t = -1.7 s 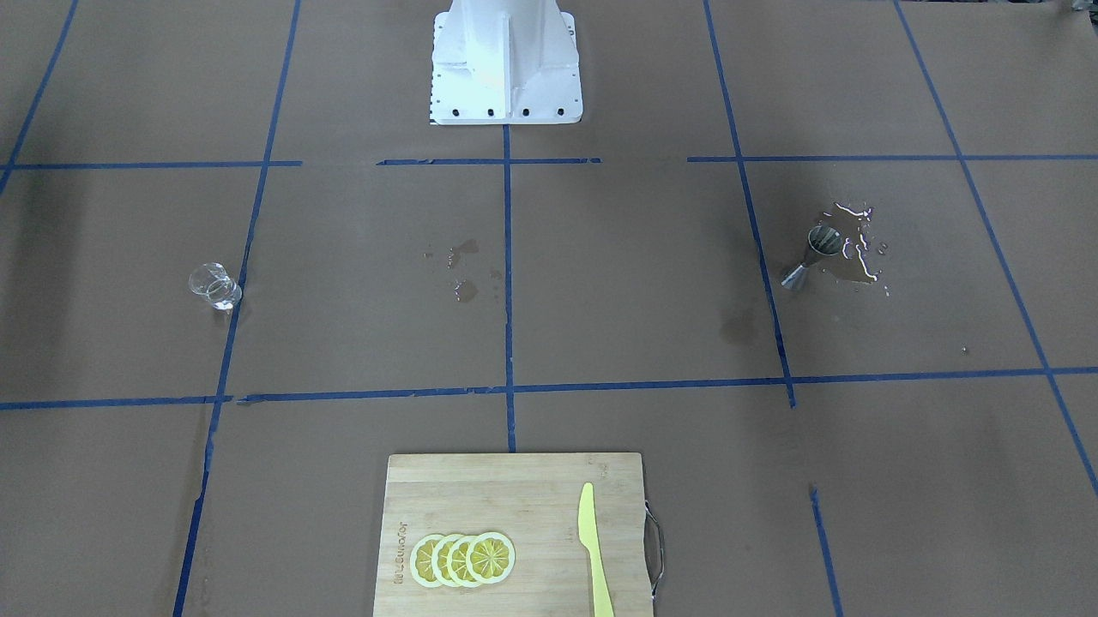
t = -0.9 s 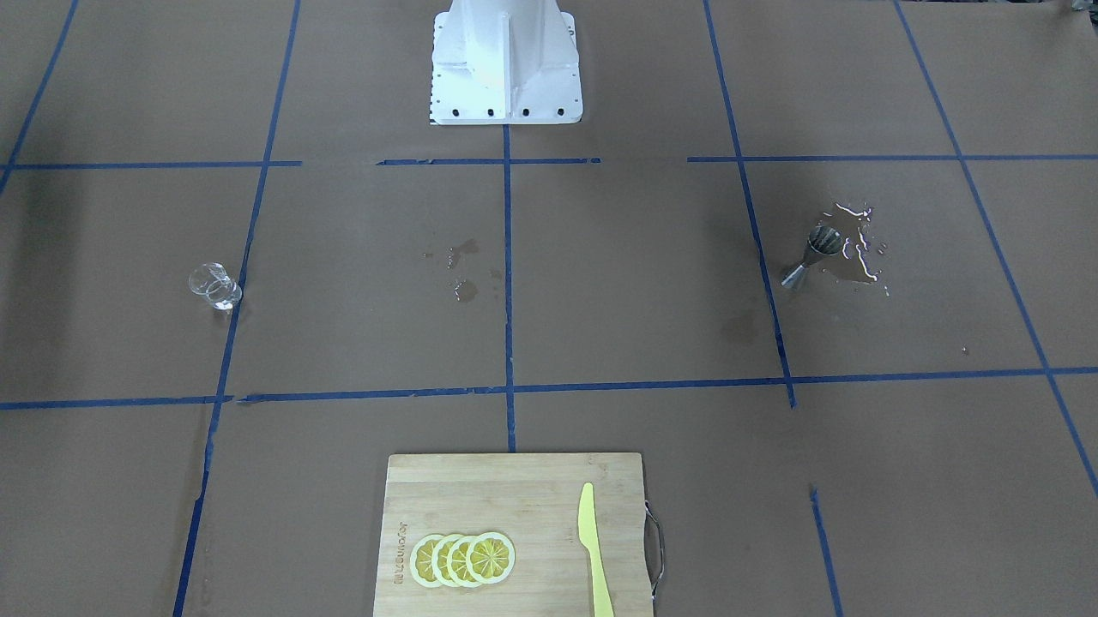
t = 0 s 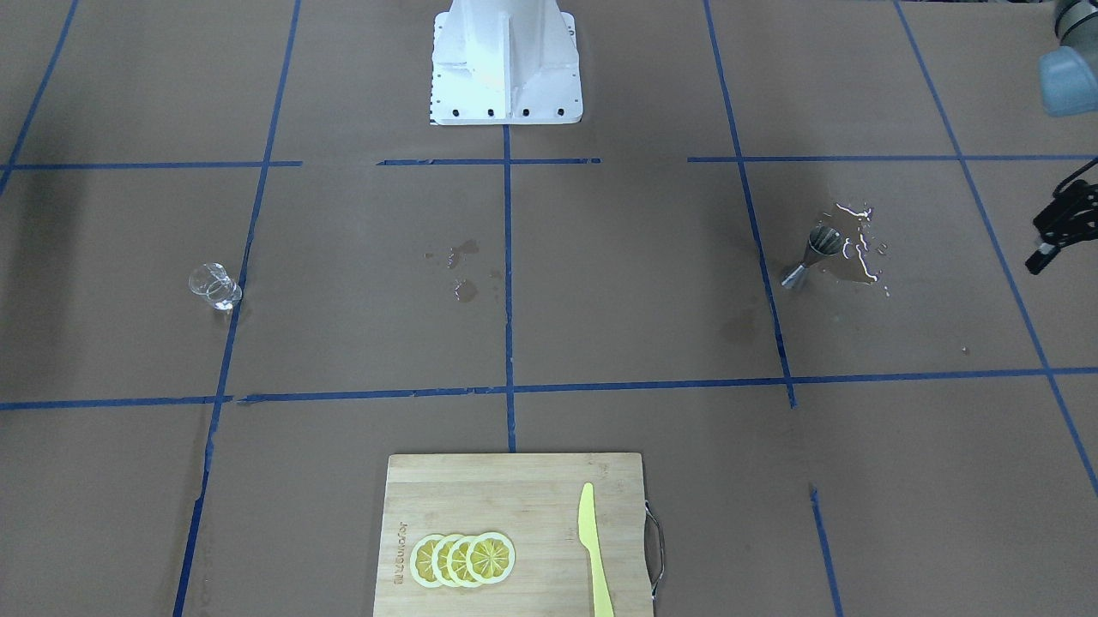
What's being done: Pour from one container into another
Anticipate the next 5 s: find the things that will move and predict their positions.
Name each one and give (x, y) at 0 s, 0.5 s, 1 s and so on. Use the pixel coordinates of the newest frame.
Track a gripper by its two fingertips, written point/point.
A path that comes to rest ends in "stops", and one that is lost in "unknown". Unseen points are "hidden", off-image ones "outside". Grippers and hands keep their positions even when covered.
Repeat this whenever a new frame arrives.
robot's left gripper: outside/(1036, 271) (974, 298)/(905, 279) (895, 271)/(833, 264) (868, 239)/(808, 234) (862, 222)/(802, 220) (855, 227)/(796, 225) (835, 240)/(778, 238) (821, 249)/(766, 248) (831, 260)/(775, 260) (836, 271)/(784, 272) (823, 276)/(785, 276)

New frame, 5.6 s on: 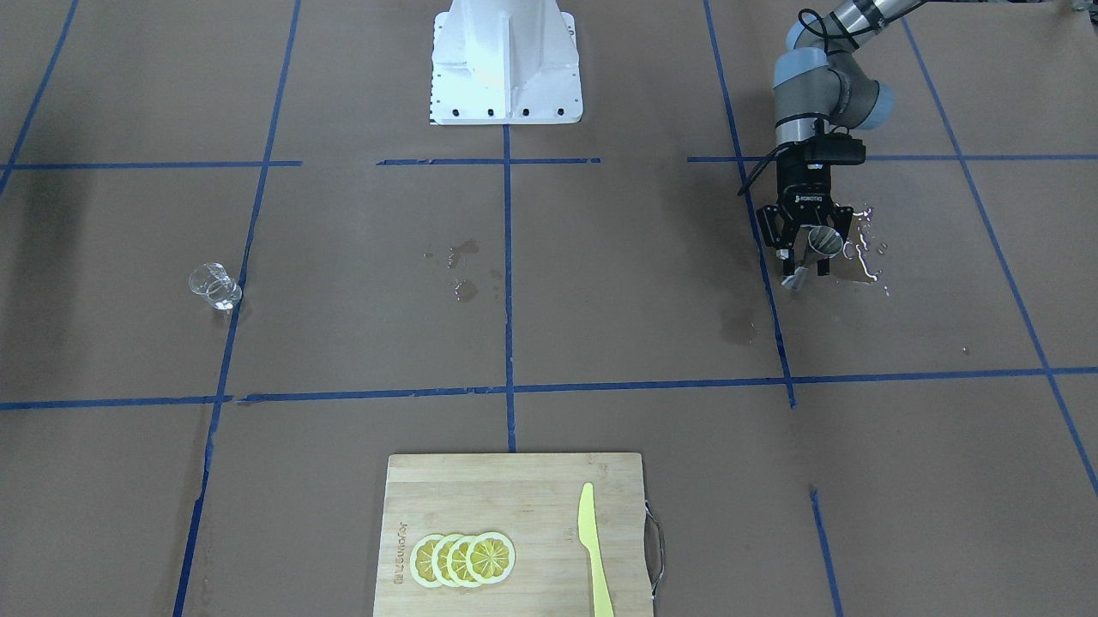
steel jigger: (813, 255) (816, 255) (819, 253) (800, 246) (753, 239) (733, 237) (724, 238) stops
robot's left gripper: (824, 277)/(790, 276) (816, 278)/(803, 278) (821, 276)/(809, 276) (800, 270)/(787, 270) (743, 264)/(729, 263) (734, 263)/(720, 262) (727, 264)/(713, 262) stops
robot's right gripper: outside outside outside outside (8, 298)/outside (123, 256)/(55, 279) (206, 231)/(137, 245) (224, 233)/(157, 238) (251, 261)/(188, 264) (242, 274)/(179, 275) (246, 294)/(183, 293)

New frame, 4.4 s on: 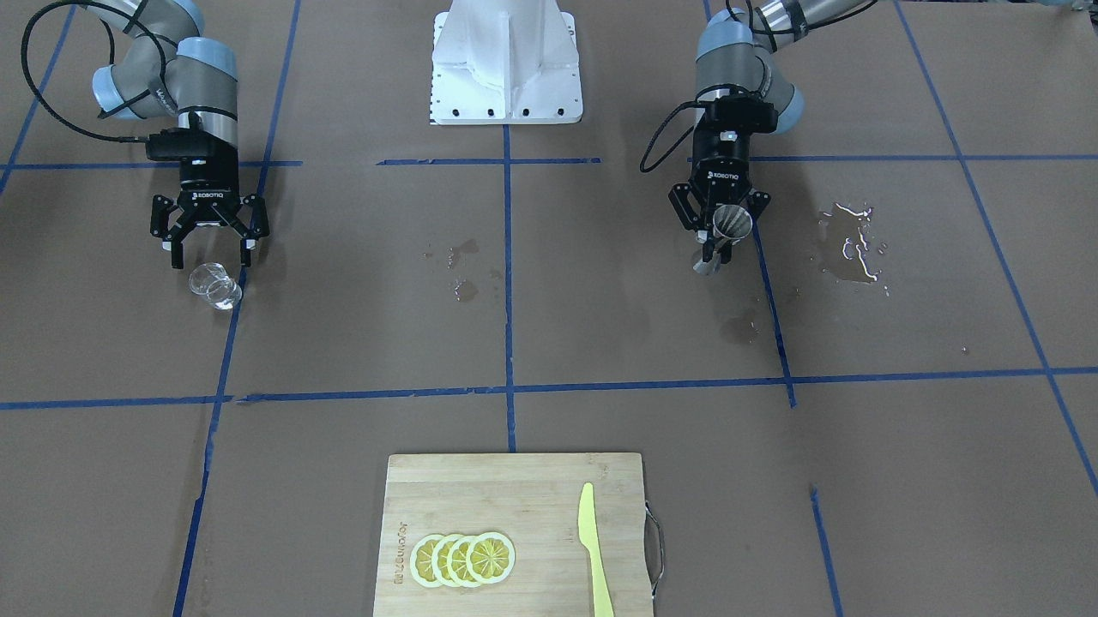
steel jigger: (724, 238) (724, 238) (724, 238) (702, 231) (671, 221) (619, 216) (570, 215) (561, 219) (551, 223) (536, 218) (525, 218)
small clear glass cup: (214, 286) (214, 286) (214, 286) (228, 275) (247, 259) (303, 225) (367, 191) (405, 173) (443, 155) (453, 159) (461, 162)
robot's left gripper: (725, 264)/(710, 262) (725, 264)/(711, 262) (725, 264)/(711, 262) (723, 262)/(708, 261) (683, 250)/(668, 247) (621, 242)/(606, 239) (566, 247)/(553, 241) (560, 255)/(547, 248) (551, 251)/(539, 245) (534, 245)/(522, 239) (525, 243)/(513, 236)
robot's right gripper: (244, 272)/(181, 273) (245, 292)/(182, 292) (241, 301)/(191, 300) (236, 302)/(201, 302) (258, 283)/(218, 285) (327, 249)/(284, 256) (399, 204)/(354, 213) (443, 177)/(398, 186) (470, 172)/(425, 180) (476, 177)/(432, 183) (482, 182)/(440, 185)

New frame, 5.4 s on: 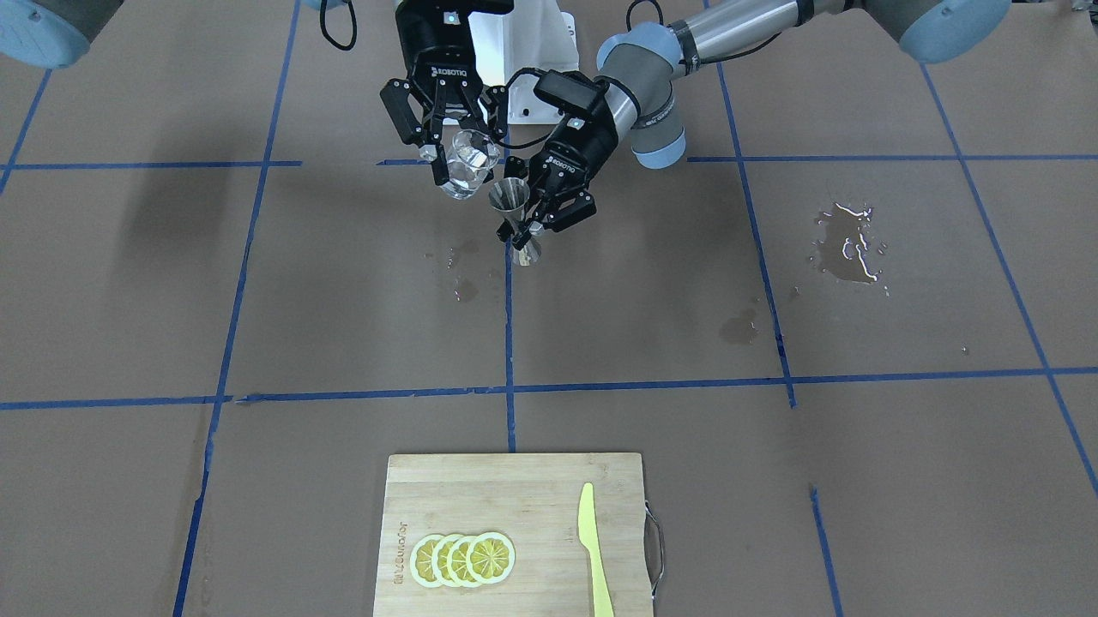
robot's right gripper: (486, 184)/(445, 186) (488, 187)/(450, 186) (482, 192)/(449, 189) (476, 197)/(445, 193) (472, 200)/(445, 196) (469, 198)/(443, 193) (465, 193)/(443, 187) stops

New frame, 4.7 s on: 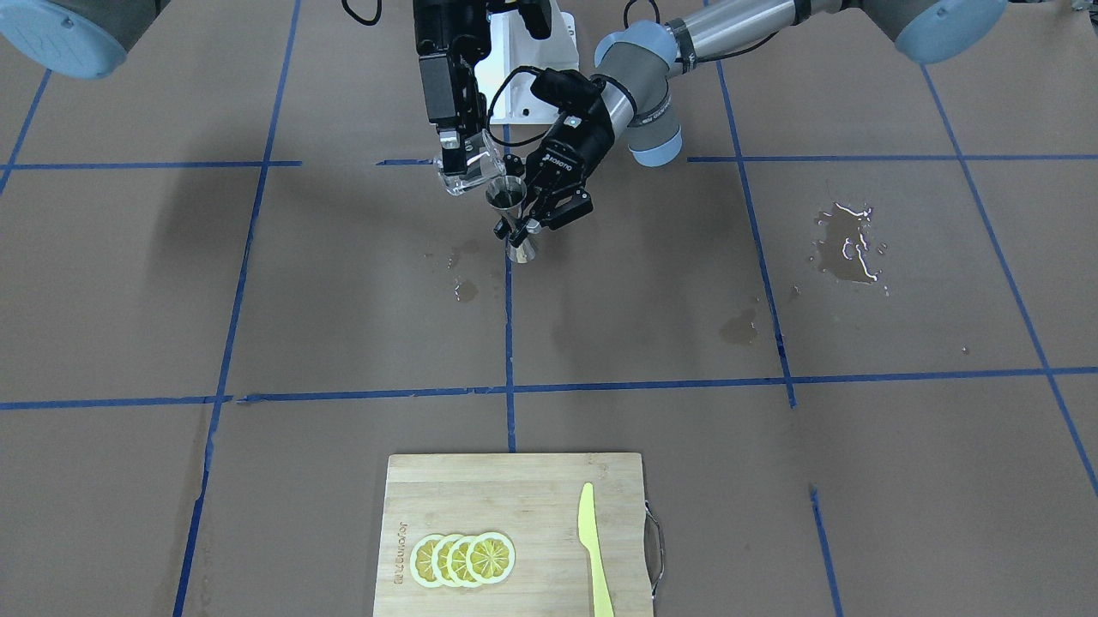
steel jigger: (511, 216) (511, 214) (524, 209) (539, 203) (613, 198) (728, 205) (842, 216) (870, 226) (854, 229) (831, 229) (808, 228)
small clear glass cup: (474, 168) (471, 166) (469, 165) (467, 163) (426, 184) (391, 202) (371, 211) stops
robot's left gripper: (511, 244)/(499, 237) (511, 242)/(499, 235) (514, 240)/(502, 233) (528, 232)/(515, 225) (609, 226)/(596, 219) (739, 228)/(725, 223) (862, 240)/(847, 237) (866, 253)/(852, 250) (855, 259)/(841, 256) (820, 257)/(807, 254) (797, 254)/(784, 251)
robot's right gripper: (470, 185)/(456, 178) (469, 186)/(456, 178) (476, 184)/(454, 177) (485, 184)/(451, 183) (440, 204)/(399, 207) (396, 226)/(353, 232) (386, 230)/(342, 237) stops

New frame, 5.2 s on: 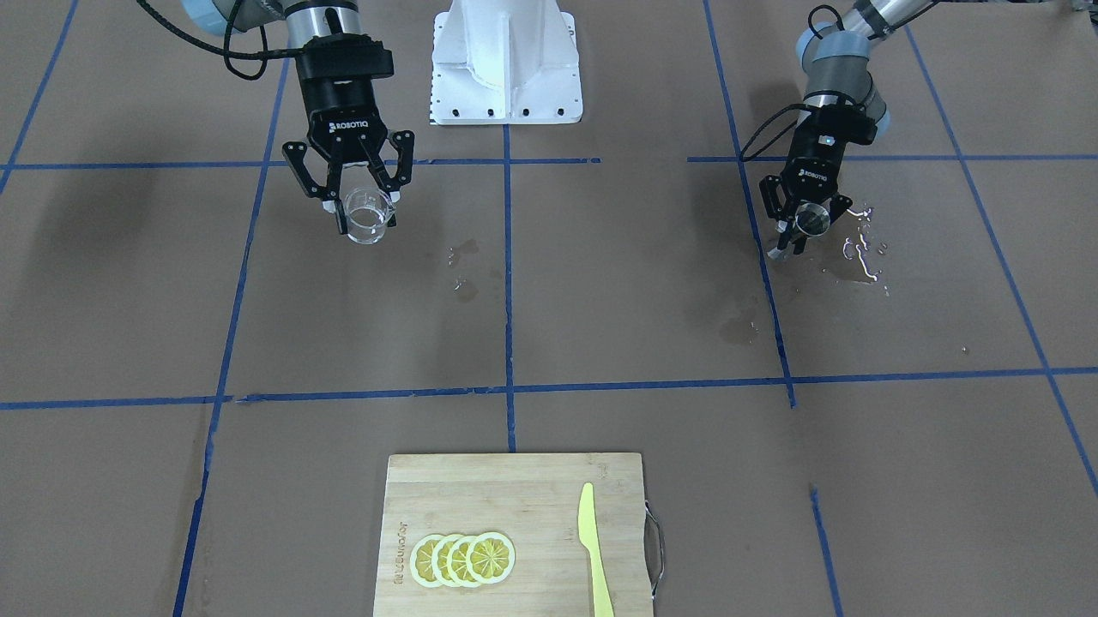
robot's left gripper: (796, 254)/(783, 251) (796, 257)/(783, 253) (791, 257)/(779, 253) (788, 257)/(776, 254) (789, 258)/(774, 253) (799, 259)/(763, 247) (807, 253)/(753, 234) (822, 239)/(766, 220) (823, 224)/(769, 203) (873, 204)/(820, 181) (998, 230)/(938, 208)
robot's right gripper: (387, 232)/(345, 239) (388, 232)/(345, 239) (389, 231)/(347, 238) (391, 231)/(348, 237) (393, 229)/(350, 236) (394, 228)/(352, 236) (395, 229)/(352, 236) (394, 229)/(352, 236) (394, 229)/(352, 236) (383, 237)/(341, 243) (367, 245)/(326, 249)

